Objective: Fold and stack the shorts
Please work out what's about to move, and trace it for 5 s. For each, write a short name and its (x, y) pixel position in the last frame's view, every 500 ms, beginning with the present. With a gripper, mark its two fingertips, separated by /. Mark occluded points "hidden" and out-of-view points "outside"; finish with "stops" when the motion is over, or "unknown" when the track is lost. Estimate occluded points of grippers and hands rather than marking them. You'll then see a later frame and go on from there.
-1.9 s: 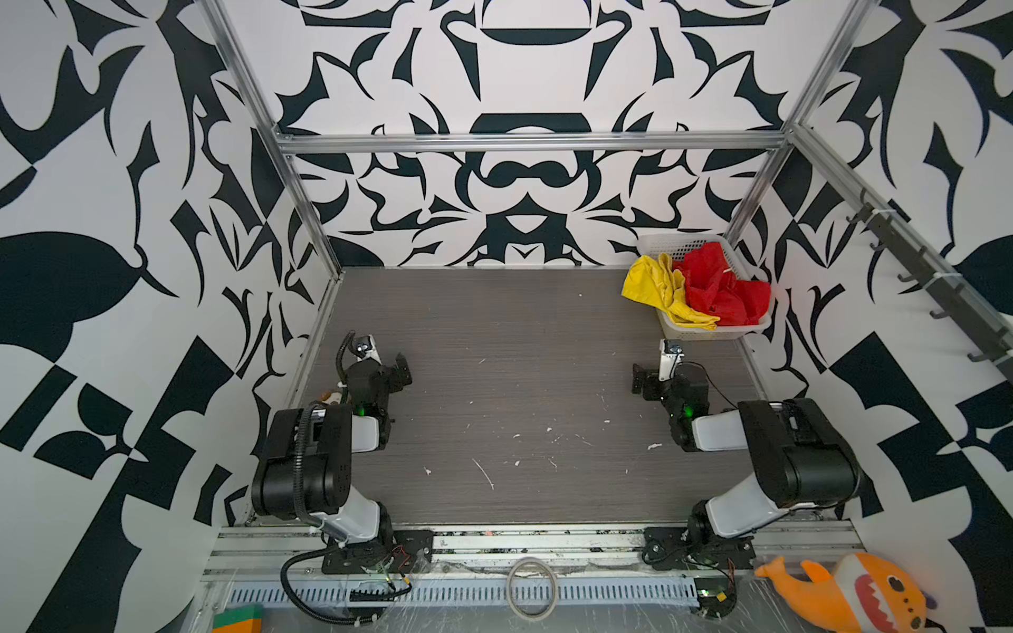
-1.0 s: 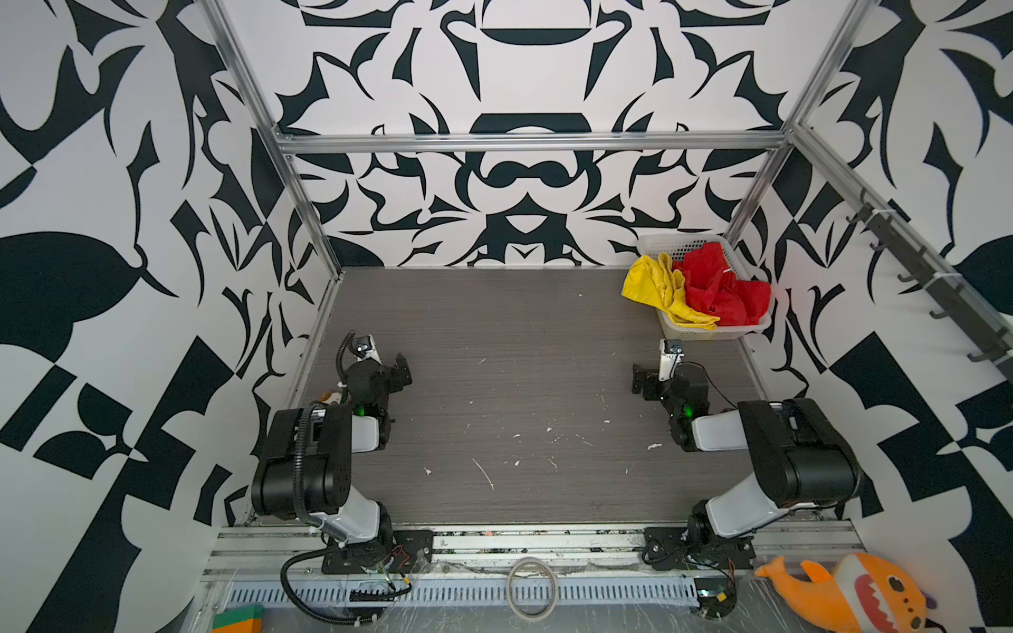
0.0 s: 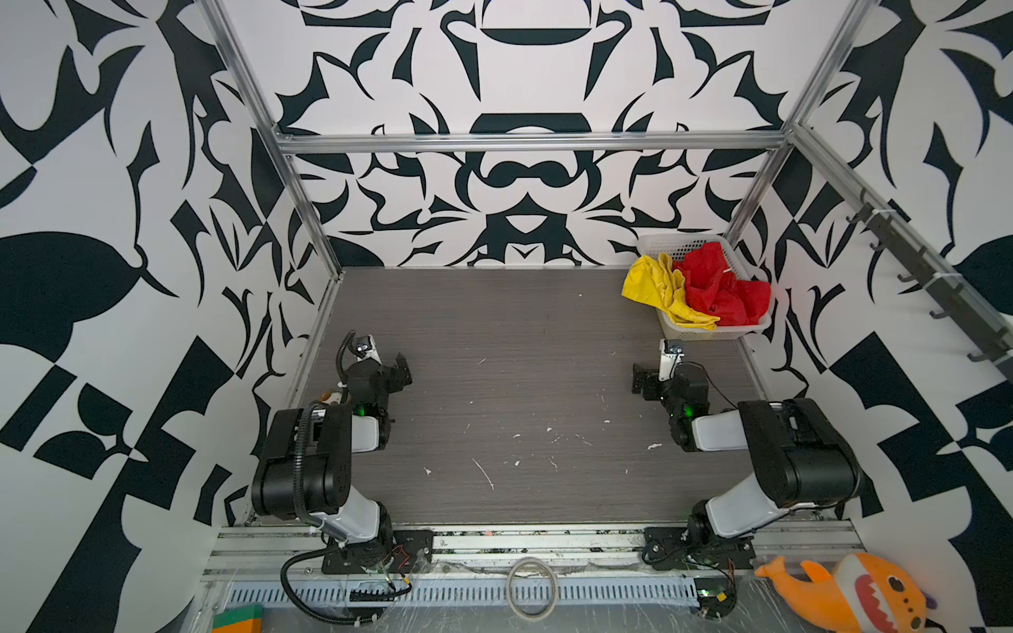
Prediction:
red shorts: (722, 288) (722, 288) (722, 288) (722, 288) (701, 269) (668, 236) (618, 264) (544, 382) (514, 429) stops
robot's left gripper: (356, 364)/(395, 354) (354, 327)/(391, 317) (425, 320)/(456, 313) (439, 322)/(467, 315) (445, 320)/(469, 313) (445, 310)/(471, 304) (425, 297)/(454, 294) (419, 329)/(449, 324) (425, 393)/(450, 380) (410, 417)/(432, 398) (411, 415)/(432, 396)
robot's right gripper: (635, 366)/(672, 366) (649, 334)/(690, 337) (686, 292)/(730, 301) (688, 282)/(727, 292) (716, 279)/(716, 279) (738, 198)/(738, 198) (642, 197)/(643, 197) (582, 325)/(619, 322) (495, 437)/(526, 416) (468, 470)/(499, 454) (491, 460)/(510, 452)

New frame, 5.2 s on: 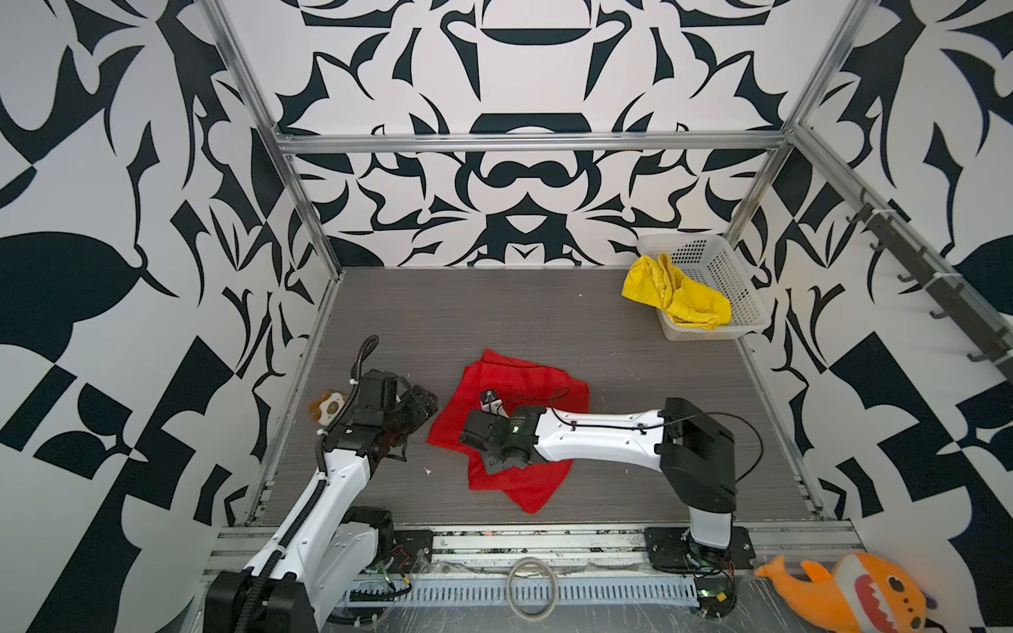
red shorts: (514, 427) (497, 408) (498, 354) (512, 371) (519, 391) (516, 385) (507, 370) (499, 354) stops
robot's left gripper: (411, 415)/(432, 396) (409, 389)/(432, 372) (399, 341)/(425, 328) (400, 360)/(428, 347) (419, 402)/(443, 386) (434, 401)/(449, 387) (424, 332)/(425, 331) (401, 212)/(402, 212) (433, 245)/(451, 245) (440, 294)/(461, 295) (475, 424)/(495, 427)
robot's right gripper: (501, 448)/(502, 447) (514, 365)/(514, 365) (516, 246)/(516, 245) (592, 313)/(615, 311) (556, 381)/(590, 365) (543, 400)/(564, 390) (540, 387)/(540, 386) (539, 352)/(539, 351) (571, 325)/(589, 325) (557, 360)/(584, 358) (536, 444)/(564, 445)

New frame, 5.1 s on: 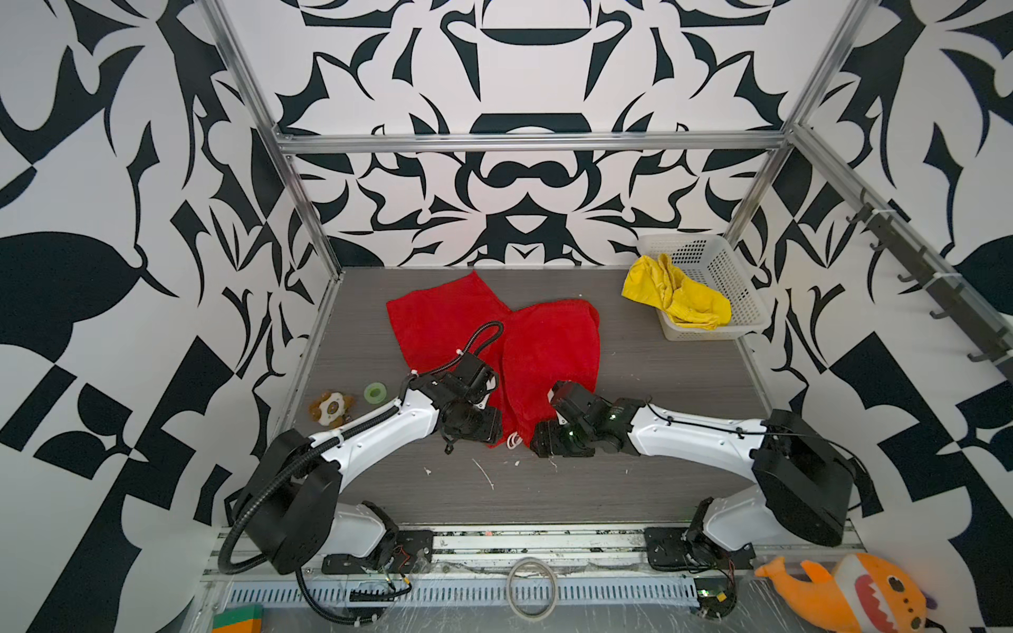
red shorts: (500, 354) (500, 354) (497, 347) (498, 352) (500, 359) (500, 359) (506, 362) (519, 369) (532, 375) stops
robot's left gripper: (478, 427)/(499, 430) (479, 434)/(500, 438) (480, 427)/(484, 428) (508, 424)/(512, 425) (531, 418)/(549, 428) (537, 414)/(542, 440) (547, 422)/(547, 446) (581, 402)/(583, 407) (607, 400)/(622, 425) (548, 398)/(568, 412) (537, 396)/(559, 403)
robot's right gripper: (531, 446)/(561, 446) (534, 445)/(557, 442) (566, 408)/(567, 408) (572, 332)/(573, 332) (604, 352)/(626, 356) (603, 400)/(619, 412) (602, 404)/(616, 418) (602, 397)/(617, 416) (632, 395)/(646, 417) (618, 430)/(633, 452) (611, 427)/(617, 440)

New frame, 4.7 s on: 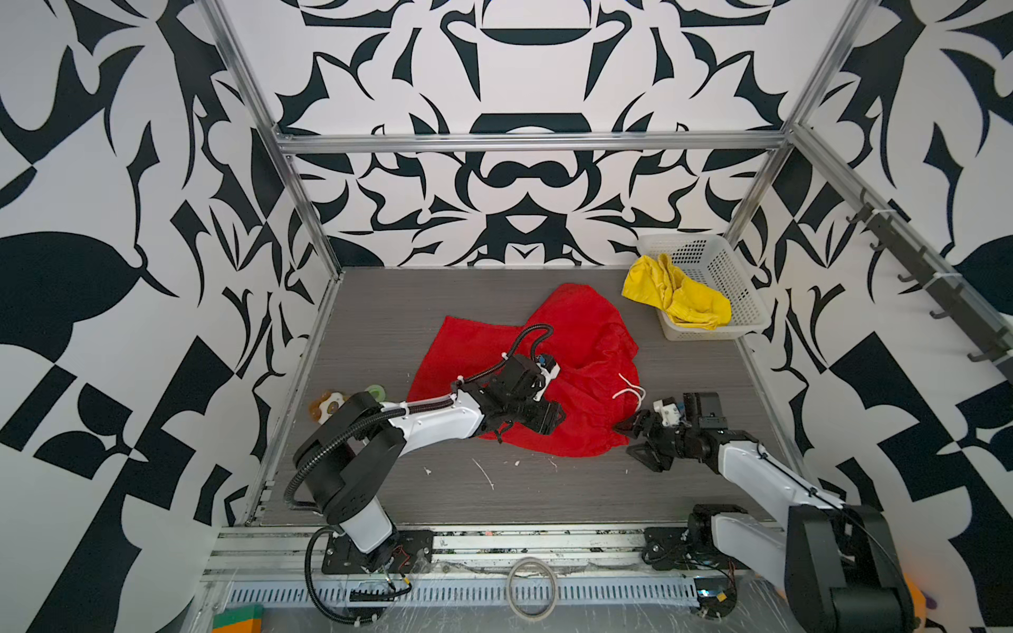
red shorts: (535, 377) (535, 377) (535, 377) (533, 377) (533, 377) (533, 377) (528, 356) (515, 331) (510, 329) (494, 264) (484, 239)
robot's left gripper: (543, 403)/(563, 414) (514, 388)/(538, 388) (406, 415)/(418, 394) (404, 433)/(413, 412) (399, 423)/(408, 404) (405, 409)/(407, 404) (385, 372)/(386, 372) (307, 288)/(307, 287) (294, 246)/(295, 245) (310, 172)/(310, 172) (218, 202)/(219, 202)
robot's right gripper: (613, 428)/(626, 450) (615, 433)/(615, 434) (615, 430)/(615, 430) (611, 430)/(611, 430) (612, 430)/(612, 431) (613, 431)/(613, 431) (617, 386)/(617, 386) (646, 272)/(646, 272) (643, 238)/(643, 238) (592, 189)/(592, 189) (670, 191)/(670, 191)

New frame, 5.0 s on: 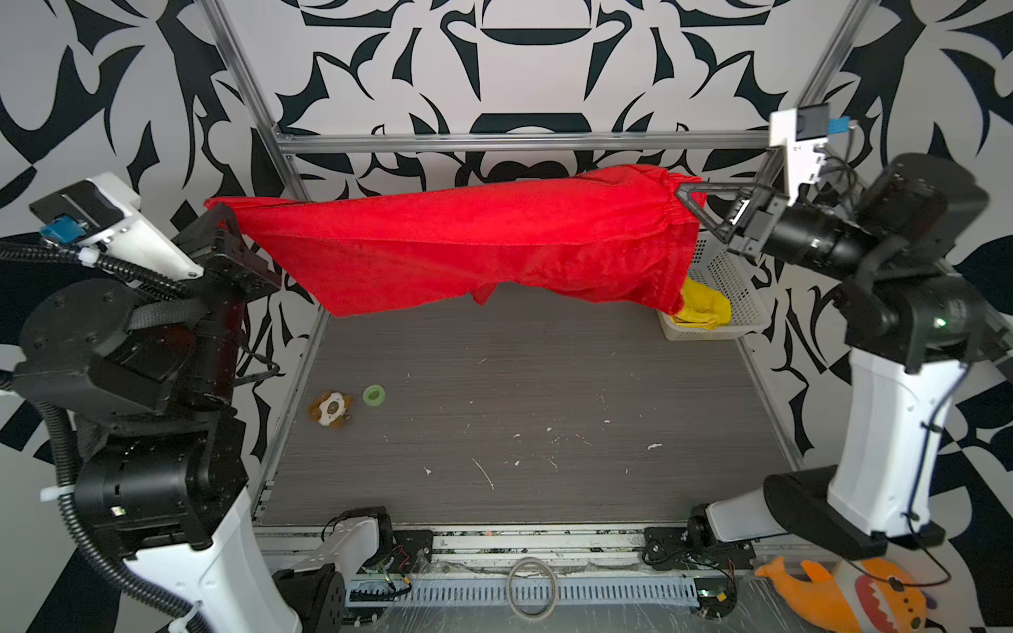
red shorts: (484, 239) (513, 318) (505, 312) (510, 332) (521, 370) (522, 377) (541, 387) (546, 389) stops
robot's left gripper: (218, 202)/(219, 202) (318, 201)/(318, 200) (300, 193)/(300, 193) (379, 384)/(379, 384) (375, 413)/(396, 390) (429, 405)/(446, 387) (428, 422)/(445, 401) (439, 339)/(454, 325) (454, 324)/(466, 312) (465, 313)/(465, 312) (507, 265)/(507, 265)
robot's right gripper: (670, 191)/(670, 191) (615, 196)/(615, 196) (613, 202)/(613, 202) (601, 369)/(601, 369) (630, 401)/(649, 410) (578, 413)/(595, 417) (616, 429)/(636, 436) (549, 347)/(571, 344) (527, 353)/(546, 351) (523, 349)/(542, 347) (523, 331)/(543, 329)

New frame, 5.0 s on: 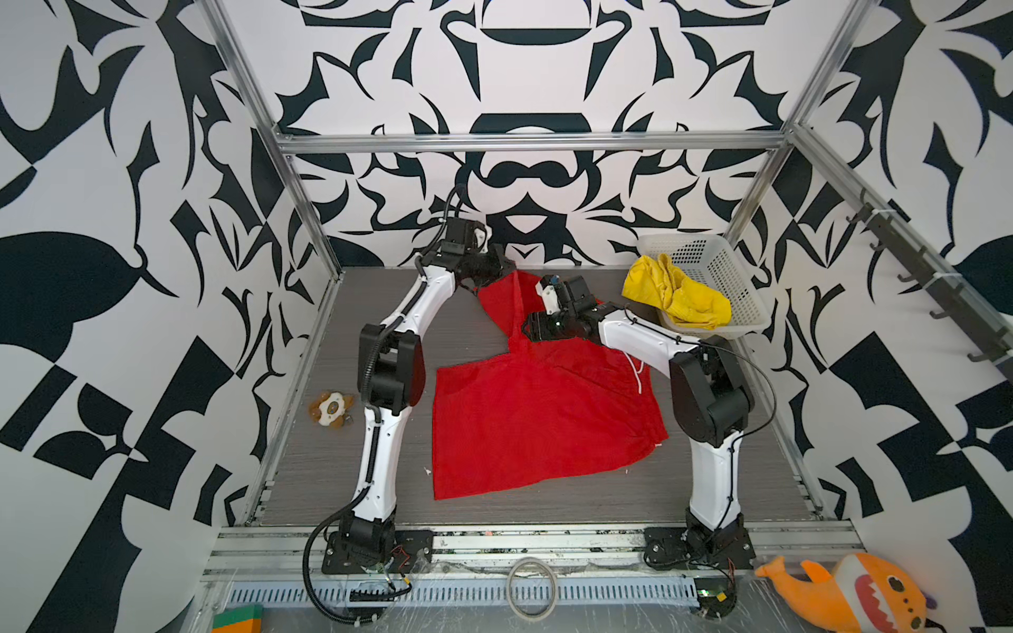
robot's left gripper: (511, 263)/(511, 263) (501, 302)/(512, 295) (490, 289)/(501, 282) (497, 299)/(508, 292) (497, 301)/(509, 293) (474, 300)/(487, 299) (466, 293)/(478, 298) (476, 316)/(487, 320) (480, 321)/(480, 321) (456, 333)/(456, 333) (423, 339)/(438, 341)
robot's right gripper: (523, 329)/(543, 327) (526, 317)/(545, 320) (518, 315)/(530, 319) (517, 319)/(517, 319) (506, 319)/(506, 319) (508, 319)/(508, 319) (497, 335)/(497, 335) (495, 337)/(495, 337) (493, 333)/(500, 328) (532, 314)/(543, 315) (537, 318)/(551, 320)

